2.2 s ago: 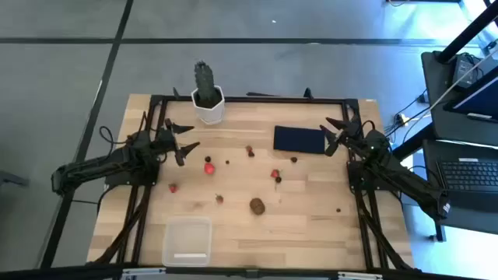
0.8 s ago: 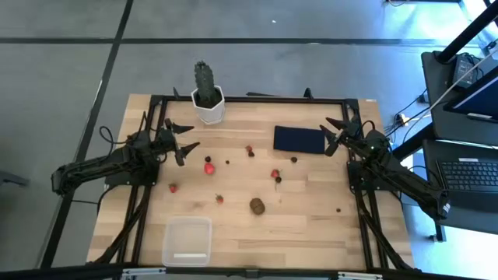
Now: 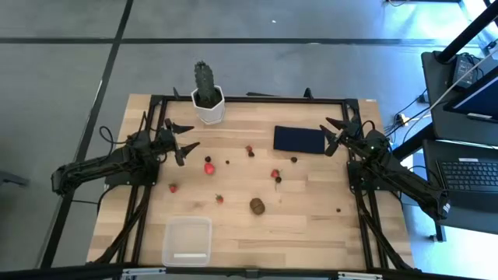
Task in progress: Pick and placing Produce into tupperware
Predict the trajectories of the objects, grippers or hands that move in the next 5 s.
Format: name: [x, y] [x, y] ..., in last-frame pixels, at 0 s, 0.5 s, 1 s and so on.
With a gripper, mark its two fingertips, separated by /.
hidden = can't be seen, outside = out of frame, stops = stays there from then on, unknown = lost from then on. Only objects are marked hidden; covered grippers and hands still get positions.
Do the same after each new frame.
robot's left gripper: [194, 128]/[199, 142] [194, 128]/[199, 142] [194, 128]/[199, 142] [194, 128]/[199, 142] [194, 127]/[199, 142] [194, 127]/[199, 142] [194, 127]/[198, 141] [203, 136]/[204, 150] [212, 156]/[211, 170] [211, 160]/[212, 173] [210, 162]/[211, 175]

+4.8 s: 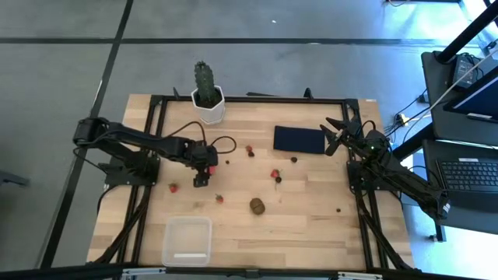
robot's left gripper: [211, 161]/[211, 174] [209, 163]/[210, 176] [211, 164]/[212, 176] [211, 164]/[212, 176] [212, 165]/[212, 174] [211, 167]/[211, 176] [212, 183]/[212, 192] [198, 210]/[199, 220] [193, 219]/[196, 229] [191, 226]/[195, 235] [190, 227]/[193, 237]

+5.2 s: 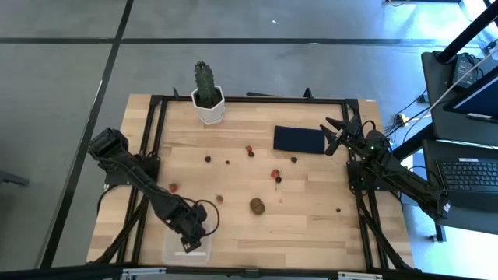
robot's left gripper: [188, 228]/[192, 238] [189, 227]/[193, 238] [190, 225]/[194, 238] [174, 193]/[183, 205] [162, 181]/[173, 191] [167, 181]/[178, 189] stops

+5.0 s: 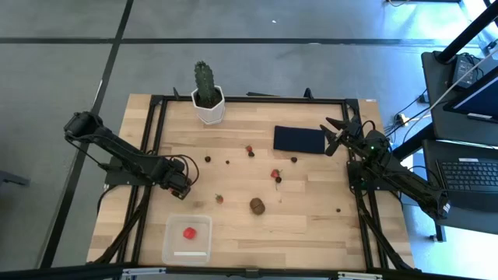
leafy medium strawberry: [173, 187] [173, 187] hidden hidden hidden [206, 214] [201, 227] [200, 230] [202, 231] stops
robot's left gripper: [169, 182]/[179, 190] [170, 183]/[177, 189] [170, 185]/[176, 189] [174, 187]/[179, 191] [194, 192]/[197, 198] [207, 215]/[206, 222] [202, 226]/[203, 233] [201, 227]/[201, 234] [201, 227]/[202, 235] [198, 227]/[199, 239] [203, 220]/[203, 233]

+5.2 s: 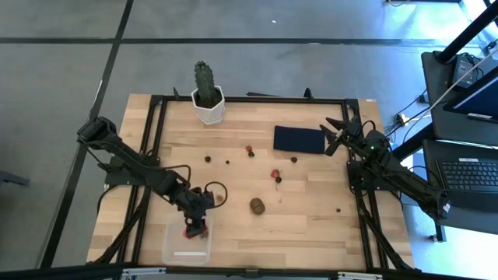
robot's left gripper: [207, 216]/[207, 228] [218, 198]/[220, 209] [218, 188]/[223, 198] [213, 186]/[219, 195] [217, 192]/[223, 201] [218, 193]/[222, 201] [219, 194]/[221, 199] [219, 195]/[221, 197] [220, 197]/[220, 197] [221, 199]/[221, 199] [211, 217]/[211, 217]

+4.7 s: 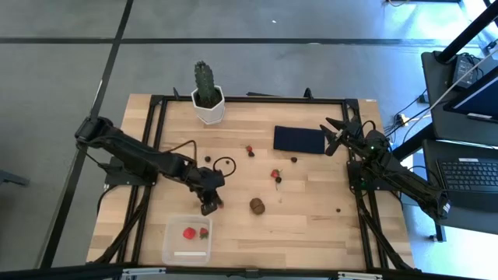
small strawberry: [220, 204] hidden hidden hidden hidden [198, 225] stops
robot's left gripper: [221, 202]/[221, 202] [205, 225]/[205, 225] [205, 228]/[205, 228] [205, 228]/[205, 229] [205, 226]/[205, 231] [208, 220]/[207, 228] [214, 178]/[216, 187] [209, 152]/[214, 160] [206, 143]/[213, 149] [203, 153]/[210, 158] [203, 152]/[211, 158]

